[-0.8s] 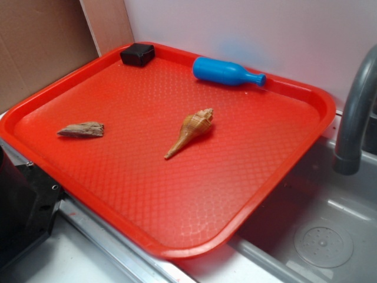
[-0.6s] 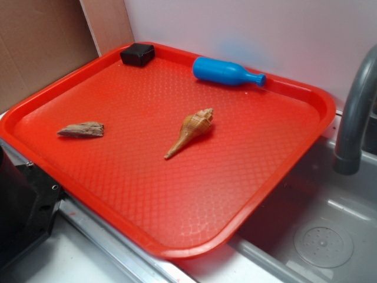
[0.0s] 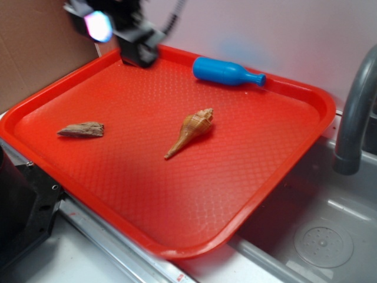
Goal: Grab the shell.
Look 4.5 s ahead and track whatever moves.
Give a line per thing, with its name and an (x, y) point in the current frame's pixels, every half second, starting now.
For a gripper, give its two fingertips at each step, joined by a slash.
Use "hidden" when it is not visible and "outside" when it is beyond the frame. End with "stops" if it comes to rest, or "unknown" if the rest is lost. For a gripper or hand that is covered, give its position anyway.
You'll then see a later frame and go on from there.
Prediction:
tan spiral seashell: (193, 129) (193, 129) (192, 128) (189, 127) (188, 127) (188, 127) (188, 126) (182, 121) (160, 103) (125, 78)
robot's right gripper: (106, 41)/(143, 59) (188, 103)/(224, 121) (196, 122)/(229, 142) (183, 128)/(207, 143) (134, 61)/(144, 67) (139, 44)/(159, 57) (180, 103)/(201, 128) (185, 122)/(205, 145) (175, 116)/(192, 135) (110, 64)/(133, 80)

